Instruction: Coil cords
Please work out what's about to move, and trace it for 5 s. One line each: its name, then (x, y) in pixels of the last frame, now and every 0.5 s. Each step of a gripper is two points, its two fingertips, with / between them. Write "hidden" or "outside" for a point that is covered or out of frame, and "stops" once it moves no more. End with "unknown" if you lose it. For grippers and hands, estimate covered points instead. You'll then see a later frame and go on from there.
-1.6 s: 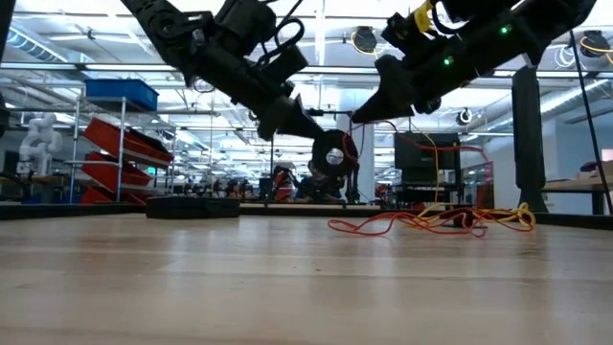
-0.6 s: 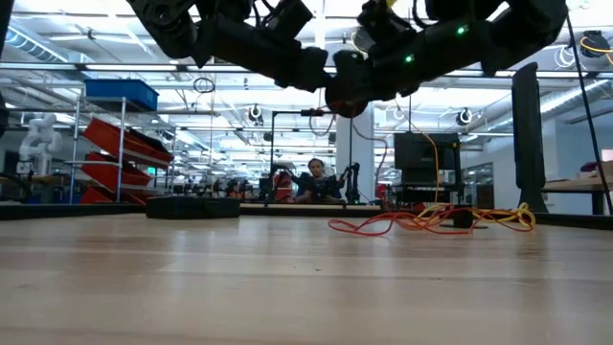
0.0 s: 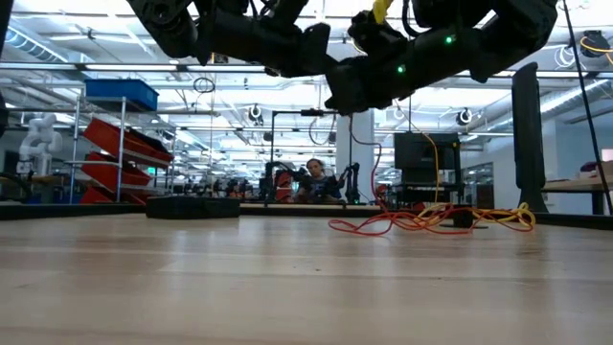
black spool: (352, 80) (358, 80) (363, 80) (365, 83) (363, 92) (360, 102) (356, 113) (332, 155) (337, 142) (348, 117) (358, 92)
red cord: (395, 206) (410, 210) (419, 213) (418, 213) (418, 214) (419, 215) (420, 216) (416, 216) (401, 209) (391, 207) (390, 210)
robot's left gripper: (341, 67)/(341, 67) (344, 77)/(344, 77) (347, 74)/(347, 74) (348, 76)/(348, 76) (348, 82)/(348, 82) (348, 81)/(348, 81) (344, 98)/(344, 98) (320, 145)/(320, 145) (326, 120)/(326, 120) (337, 105)/(337, 105) (342, 84)/(342, 84)
robot's right gripper: (328, 104)/(328, 104) (344, 131)/(346, 130) (361, 154)/(364, 151) (367, 165)/(370, 163) (370, 171)/(373, 169) (367, 177)/(369, 175) (380, 182)/(380, 182) (382, 157)/(382, 157) (361, 120)/(361, 120) (340, 101)/(340, 101) (348, 99)/(348, 99)

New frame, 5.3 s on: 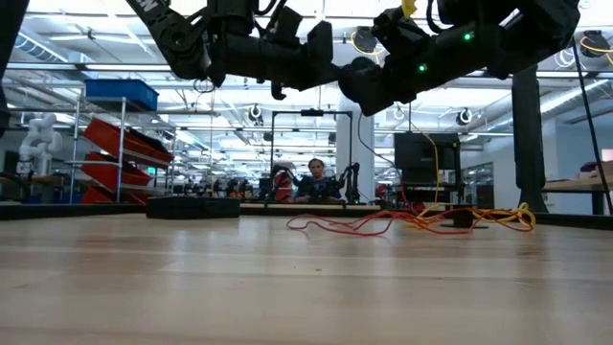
black spool: (361, 80) (367, 74) (354, 70) (342, 81) (335, 94) (330, 99) (326, 104) (316, 130) (315, 151) (346, 133) (358, 101)
robot's left gripper: (344, 74)/(344, 74) (350, 71)/(350, 71) (336, 67)/(336, 67) (327, 77)/(327, 77) (323, 85)/(323, 85) (322, 88)/(322, 88) (317, 95)/(317, 95) (304, 114)/(304, 114) (305, 148)/(305, 148) (335, 119)/(335, 119) (344, 86)/(344, 86)
robot's right gripper: (356, 99)/(356, 99) (362, 110)/(362, 110) (362, 152)/(364, 150) (359, 168)/(361, 167) (371, 173)/(371, 171) (374, 176)/(375, 174) (380, 178)/(380, 178) (377, 175)/(377, 175) (351, 135)/(351, 135) (341, 105)/(341, 105) (346, 104)/(346, 104)

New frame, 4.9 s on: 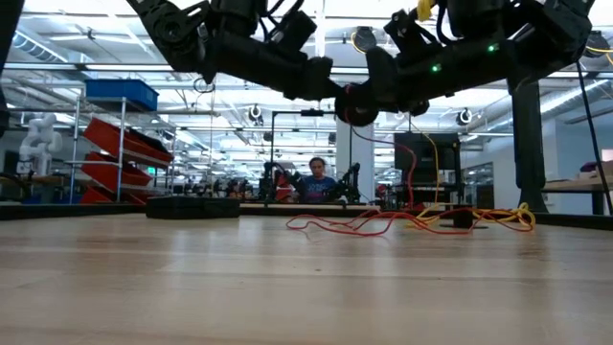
black spool: (356, 104) (363, 85) (358, 77) (345, 75) (326, 101) (311, 124) (299, 141) (302, 144) (323, 134) (343, 125) (351, 115)
robot's left gripper: (344, 92)/(344, 92) (346, 75)/(346, 75) (350, 73)/(350, 73) (332, 72)/(332, 72) (314, 95)/(314, 95) (299, 117)/(299, 117) (294, 124)/(294, 124) (289, 131)/(289, 131) (306, 132)/(306, 132) (332, 107)/(332, 107) (339, 107)/(339, 107)
robot's right gripper: (342, 103)/(342, 103) (347, 97)/(347, 97) (363, 118)/(363, 118) (364, 138)/(366, 137) (357, 144)/(359, 143) (361, 158)/(362, 157) (363, 165)/(364, 165) (359, 148)/(359, 148) (336, 104)/(336, 104) (346, 87)/(346, 87) (347, 86)/(347, 86)

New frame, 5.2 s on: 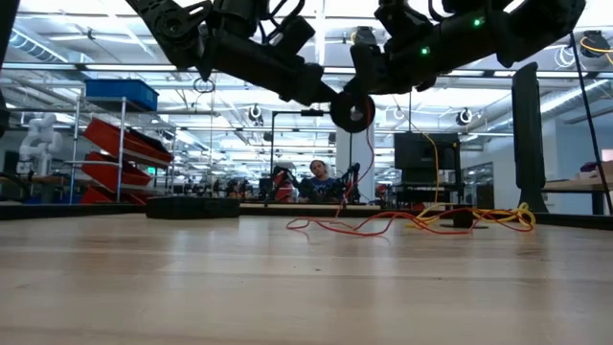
black spool: (352, 111) (357, 92) (362, 91) (352, 80) (349, 87) (349, 91) (349, 89) (350, 89) (350, 86) (351, 81) (355, 72)
robot's left gripper: (339, 98)/(339, 98) (342, 83)/(342, 83) (345, 84)/(345, 84) (336, 71)/(336, 71) (333, 83)/(333, 83) (334, 82)/(334, 82) (334, 82)/(334, 82) (334, 82)/(334, 82) (335, 81)/(335, 81) (336, 76)/(336, 76) (339, 66)/(339, 66)
robot's right gripper: (347, 90)/(347, 90) (345, 82)/(345, 82) (350, 103)/(350, 103) (352, 124)/(355, 123) (353, 135)/(355, 134) (357, 150)/(359, 149) (353, 152)/(354, 151) (351, 156)/(353, 154) (348, 157)/(349, 156) (346, 156)/(348, 155) (344, 152)/(346, 151)

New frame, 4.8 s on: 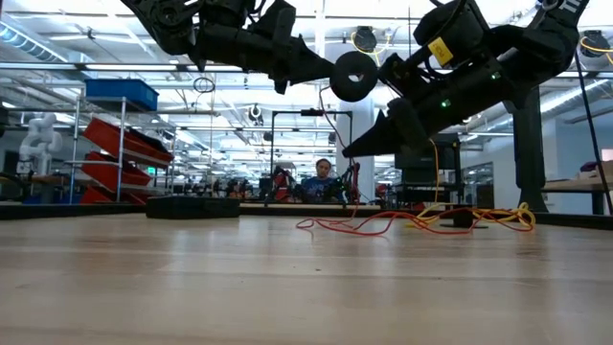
black spool: (353, 77) (358, 64) (356, 73) (319, 124) (304, 149) (331, 134) (350, 111) (358, 97) (346, 103) (329, 114) (317, 125)
robot's left gripper: (337, 71)/(337, 71) (341, 60)/(341, 60) (340, 69)/(340, 69) (310, 119)/(310, 119) (294, 137)/(294, 137) (320, 125)/(320, 125) (337, 96)/(337, 96) (342, 86)/(342, 86) (331, 98)/(331, 98) (316, 103)/(316, 103) (305, 118)/(305, 118)
robot's right gripper: (345, 154)/(347, 153) (344, 151)/(345, 150) (353, 171)/(353, 171) (362, 175)/(362, 175) (359, 154)/(359, 154) (334, 118)/(334, 118) (339, 109)/(339, 109) (349, 113)/(349, 113) (359, 139)/(361, 138) (355, 157)/(357, 156) (351, 163)/(352, 162)

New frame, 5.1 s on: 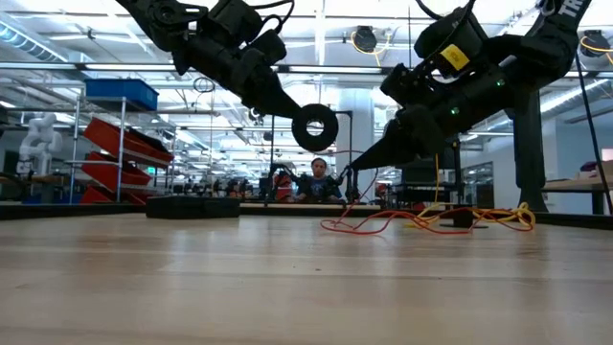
black spool: (315, 127) (304, 138) (293, 149) (283, 161) (324, 144) (345, 104) (350, 102) (355, 100) (335, 98) (319, 112) (306, 117)
robot's left gripper: (304, 118)/(304, 118) (298, 123)/(298, 123) (293, 124)/(293, 124) (278, 145)/(278, 145) (313, 130)/(313, 130) (332, 94)/(332, 94) (340, 78)/(340, 78) (339, 90)/(339, 90) (322, 90)/(322, 90) (309, 103)/(309, 103) (298, 108)/(298, 108)
robot's right gripper: (353, 166)/(353, 166) (360, 174)/(360, 174) (360, 174)/(360, 174) (348, 151)/(348, 151) (323, 105)/(323, 105) (333, 94)/(333, 94) (344, 107)/(344, 107) (348, 129)/(348, 129) (354, 155)/(354, 155) (353, 155)/(353, 155) (362, 174)/(362, 174)

